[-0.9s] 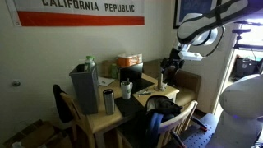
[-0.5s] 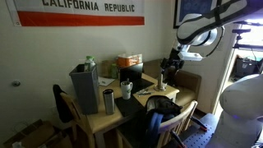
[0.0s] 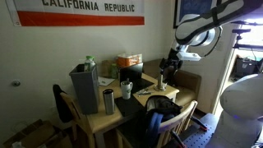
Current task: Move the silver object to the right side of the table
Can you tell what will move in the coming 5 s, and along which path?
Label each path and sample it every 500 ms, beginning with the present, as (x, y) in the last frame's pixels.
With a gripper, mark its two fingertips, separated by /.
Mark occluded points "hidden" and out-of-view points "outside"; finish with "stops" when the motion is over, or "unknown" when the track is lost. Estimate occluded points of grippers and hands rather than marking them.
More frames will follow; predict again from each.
silver metal tumbler: (109, 102) (109, 102) (109, 102) (109, 102) (109, 102) (109, 102) (111, 103) (112, 102) (116, 97) (132, 86) (150, 79)
gripper: (172, 74)/(162, 74) (149, 78)/(140, 79) (126, 79)/(117, 80) (117, 85)/(108, 87) (118, 89)/(110, 92) (119, 91)/(112, 95) (117, 95)/(113, 96) (116, 95)/(115, 96) (119, 92)/(119, 92) (135, 77)/(134, 78) (153, 73)/(153, 74)

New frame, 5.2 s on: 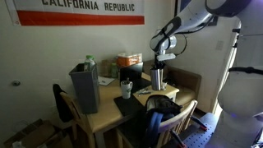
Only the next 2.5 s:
silver metal tumbler: (157, 79) (159, 80) (158, 85) stops
gripper: (159, 74)/(158, 74) (163, 76)/(163, 76) (163, 80)/(162, 80) (162, 82)/(161, 82) (163, 81)/(160, 81) (164, 79)/(156, 79)

